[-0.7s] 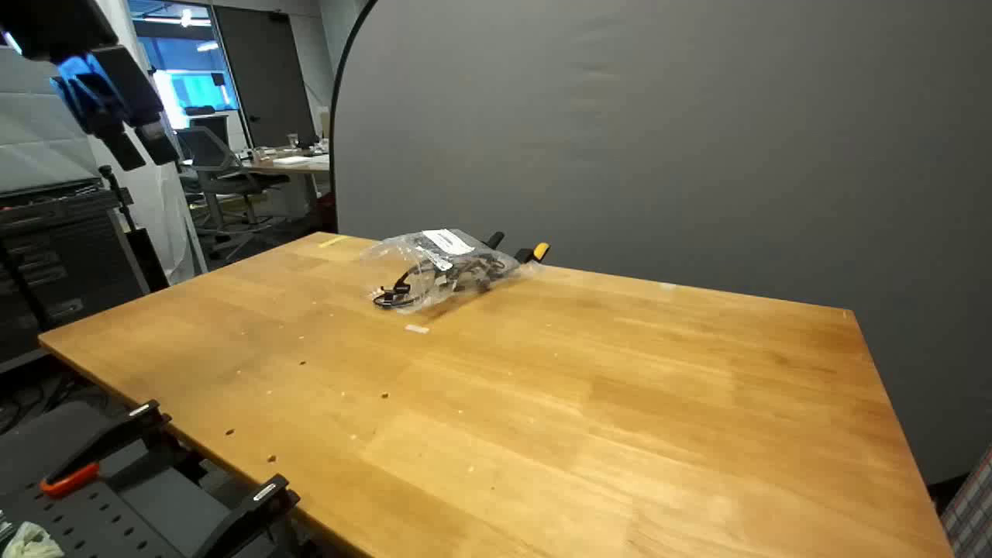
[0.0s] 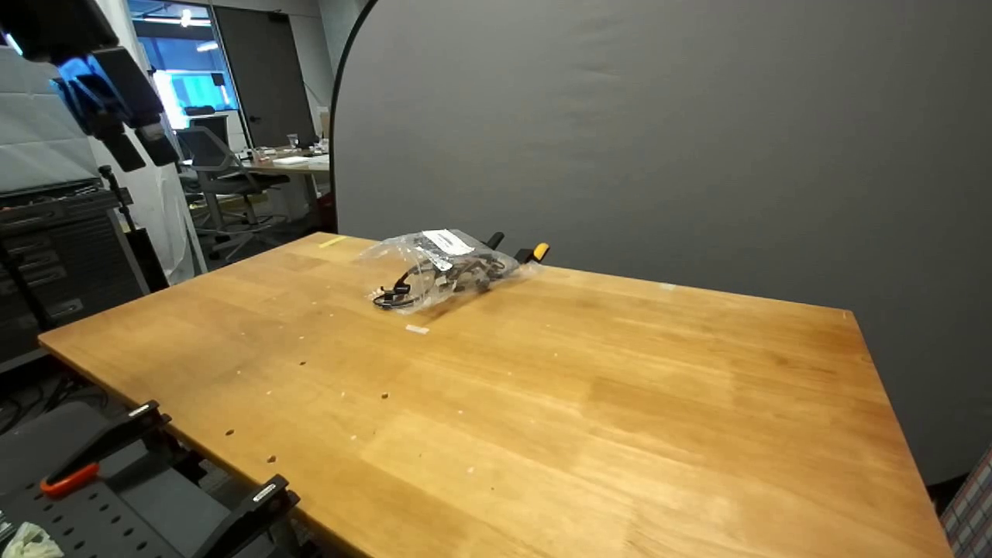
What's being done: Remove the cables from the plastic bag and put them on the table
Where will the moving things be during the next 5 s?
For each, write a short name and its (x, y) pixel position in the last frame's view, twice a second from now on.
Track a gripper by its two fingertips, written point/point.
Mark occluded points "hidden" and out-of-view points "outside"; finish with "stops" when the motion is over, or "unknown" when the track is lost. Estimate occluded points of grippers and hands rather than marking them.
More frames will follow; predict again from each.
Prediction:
gripper: (171, 161)/(140, 169) (224, 187)/(191, 188) (286, 247)/(253, 238) (340, 272)/(305, 262) (368, 282)/(338, 269) (408, 287)/(380, 274) (431, 291)/(402, 277) (443, 298)/(415, 283) (448, 293)/(427, 280) (448, 297)/(442, 293) (438, 292)/(435, 291)

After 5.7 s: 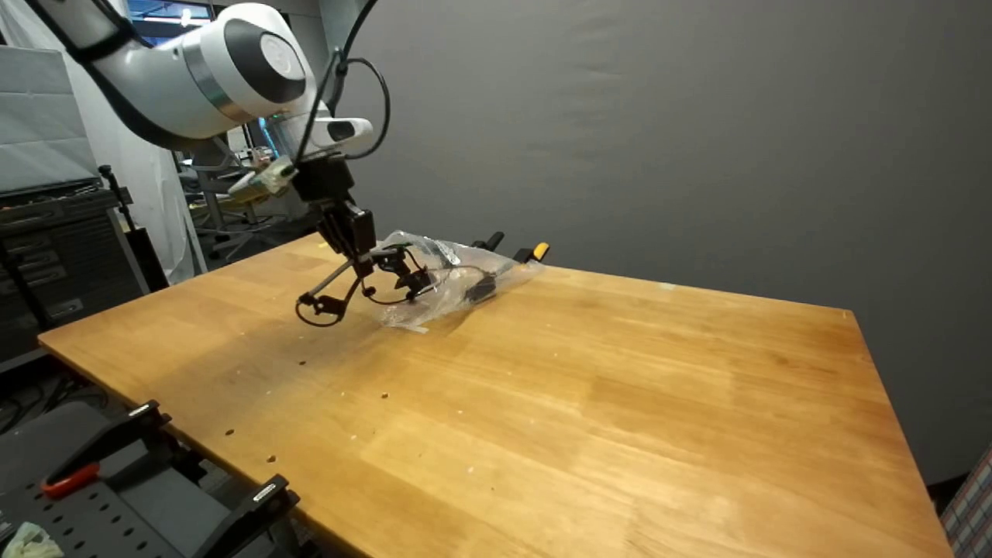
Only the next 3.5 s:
black cable bundle: (391, 282) (308, 252) (225, 222) (271, 180) (315, 230) (331, 268) (330, 295) (324, 305)
gripper: (370, 276)/(367, 276) (276, 228)/(274, 229) (236, 141)/(235, 145) (265, 99)/(264, 103) (319, 199)/(317, 200) (343, 257)/(341, 257) (332, 254)/(327, 255) (334, 231)/(326, 236)

